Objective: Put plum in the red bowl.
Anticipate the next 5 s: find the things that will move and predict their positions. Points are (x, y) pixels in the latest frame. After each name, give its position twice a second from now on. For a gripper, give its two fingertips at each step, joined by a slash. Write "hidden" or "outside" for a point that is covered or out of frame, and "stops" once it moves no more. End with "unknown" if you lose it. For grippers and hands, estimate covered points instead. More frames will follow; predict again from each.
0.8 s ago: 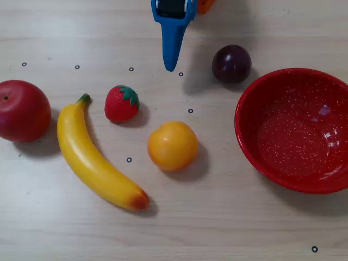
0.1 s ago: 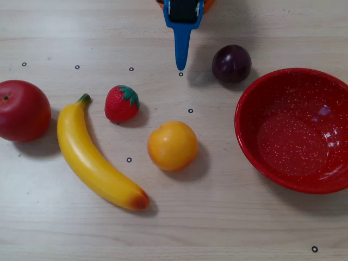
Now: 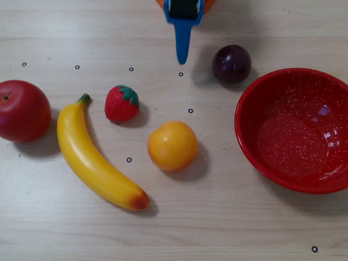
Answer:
blue robot gripper: (182, 63)/(182, 58) (197, 35)/(196, 30) (198, 47)/(215, 24) (206, 60)/(228, 19) (218, 78)/(236, 27) (220, 90)/(236, 38) (220, 99)/(236, 47) (222, 104)/(238, 51) (228, 106)/(241, 52) (228, 105)/(241, 52) (226, 101)/(241, 52)

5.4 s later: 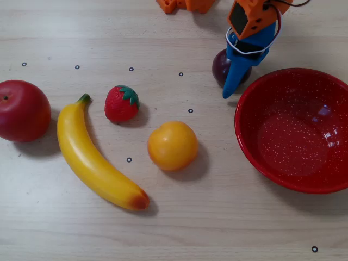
dark purple plum: (232, 68) (232, 68) (236, 55) (266, 41) (312, 60) (324, 104) (323, 138) (306, 143) (279, 129) (278, 131) (280, 132)
blue robot gripper: (226, 97)/(241, 52) (226, 93)/(241, 52) (229, 80)/(244, 40) (266, 67)/(264, 29) (329, 83)/(293, 53) (347, 113)/(296, 91) (346, 128)/(285, 105) (304, 103)/(263, 86) (234, 52)/(233, 46) (192, 66)/(192, 60) (185, 71)/(185, 66)

